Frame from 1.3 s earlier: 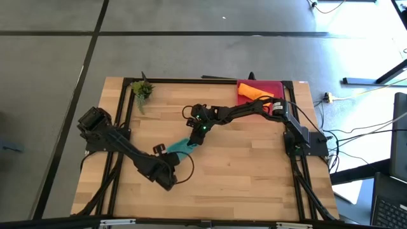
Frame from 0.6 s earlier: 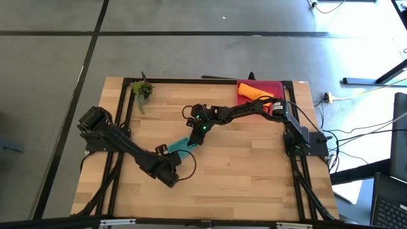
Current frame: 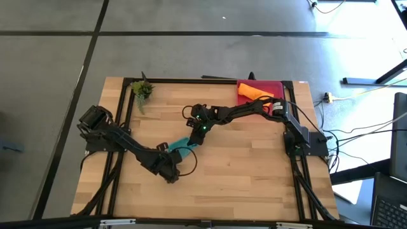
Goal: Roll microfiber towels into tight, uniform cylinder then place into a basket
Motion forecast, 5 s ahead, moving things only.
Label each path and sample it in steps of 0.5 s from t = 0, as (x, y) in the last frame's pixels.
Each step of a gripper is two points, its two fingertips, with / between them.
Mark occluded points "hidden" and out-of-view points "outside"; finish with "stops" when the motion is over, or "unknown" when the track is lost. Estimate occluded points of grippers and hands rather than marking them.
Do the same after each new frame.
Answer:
robot's left gripper: (175, 161)/(175, 162) (175, 162)/(175, 162) (176, 162)/(176, 162) (178, 160)/(178, 160) (176, 156)/(176, 156) (176, 158)/(176, 158) (172, 152)/(172, 152) (170, 146)/(170, 146) stops
robot's right gripper: (188, 144)/(189, 144) (189, 144)/(189, 144) (190, 146)/(190, 145) (190, 147)/(191, 147) (191, 147)/(192, 147) (192, 147)/(192, 147) (192, 147)/(192, 147) (192, 147)/(192, 147) (190, 147)/(191, 147) (189, 148)/(189, 145) (190, 139)/(190, 135)

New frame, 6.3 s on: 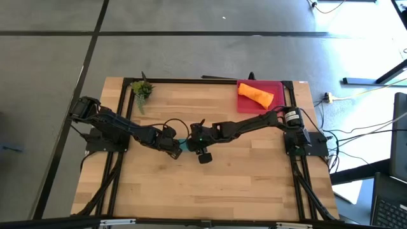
robot's right gripper: (190, 150)/(188, 144) (190, 150)/(188, 144) (190, 150)/(188, 144) (190, 150)/(188, 144) (191, 153)/(188, 141) (186, 153)/(183, 137) (186, 153)/(183, 137) (187, 152)/(183, 137) (187, 152)/(185, 137) (187, 150)/(185, 138) (187, 148)/(186, 140)

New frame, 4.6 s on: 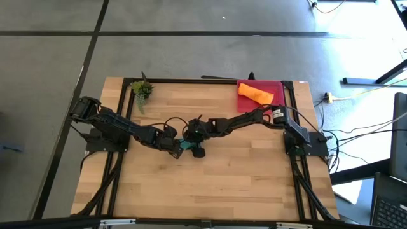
teal microfiber towel: (184, 144) (185, 143) (186, 143) (186, 141) (186, 132) (205, 104) (233, 100) (255, 98) (252, 101) stops
robot's left gripper: (174, 146)/(174, 146) (175, 145)/(175, 145) (174, 145)/(175, 146) (173, 143)/(176, 146) (173, 135)/(175, 138) (172, 131)/(174, 135) stops
robot's right gripper: (187, 150)/(185, 138) (187, 148)/(186, 140) (187, 147)/(186, 142) (187, 145)/(186, 143) (189, 135)/(189, 133) (208, 107)/(208, 106) (246, 96)/(246, 94) (255, 102)/(256, 101) (252, 104)/(253, 102) (251, 105)/(254, 100) (250, 105)/(254, 98)

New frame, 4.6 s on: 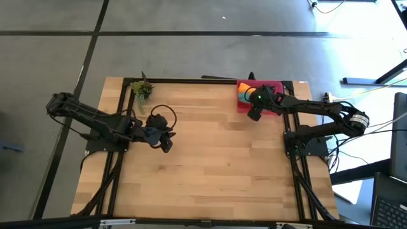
robot's left gripper: (173, 130)/(176, 133) (173, 130)/(176, 133) (173, 130)/(176, 133) (173, 122)/(173, 122) (169, 129)/(169, 129) (162, 129)/(162, 129) stops
robot's right gripper: (251, 103)/(255, 97) (249, 106)/(253, 99) (246, 101)/(251, 94) (237, 84)/(238, 83) (230, 109)/(230, 109) (236, 120)/(236, 119) (240, 127)/(240, 127) (243, 131)/(243, 131) (242, 129)/(242, 128) (249, 133)/(249, 132) (259, 133)/(258, 131)

